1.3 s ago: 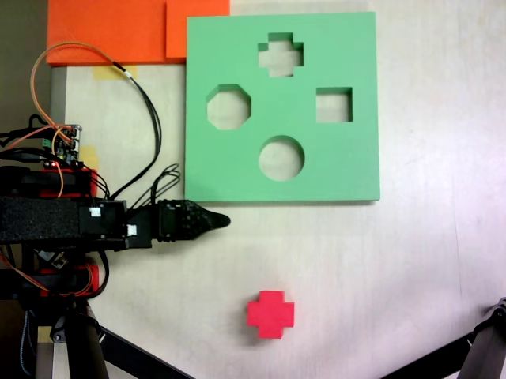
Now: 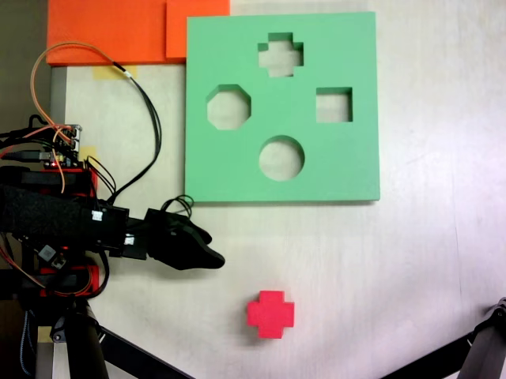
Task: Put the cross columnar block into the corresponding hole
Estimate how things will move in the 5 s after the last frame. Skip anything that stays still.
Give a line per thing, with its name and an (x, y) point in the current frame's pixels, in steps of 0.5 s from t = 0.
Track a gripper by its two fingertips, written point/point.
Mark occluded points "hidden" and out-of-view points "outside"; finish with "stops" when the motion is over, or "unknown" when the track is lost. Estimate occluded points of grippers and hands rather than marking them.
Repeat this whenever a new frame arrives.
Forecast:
red cross-shaped block: (270, 314) (270, 314) (270, 314) (270, 314) (270, 314) (270, 314) (257, 272) (242, 224) (227, 175) (242, 119) (257, 73)
gripper: (226, 252)/(196, 239) (223, 258)/(192, 233) (252, 297)/(185, 236) (278, 322)/(215, 256) (295, 332)/(237, 267) (300, 330)/(244, 269) (275, 313)/(236, 271) (247, 287)/(208, 248) (237, 192)/(183, 174) (249, 108)/(196, 106) (285, 63)/(233, 62)

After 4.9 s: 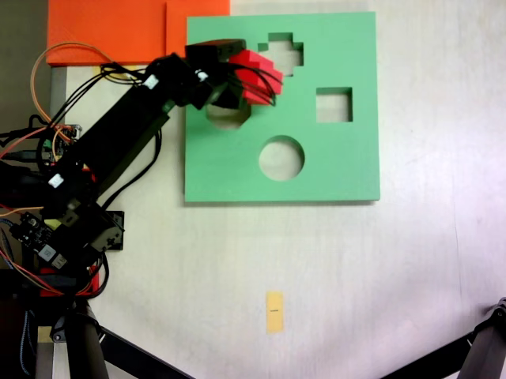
red cross-shaped block: (255, 77) (262, 61) (267, 51) (272, 51) (278, 50) stops
gripper: (276, 81)/(225, 78) (286, 51)/(234, 51) (287, 55)/(236, 56) (292, 53)/(241, 54) (297, 51)/(247, 52) (303, 52)/(254, 53) (325, 52)/(262, 52) (295, 35)/(206, 58) (271, 185)/(224, 188) (239, 221)/(207, 223) (226, 221)/(192, 225)

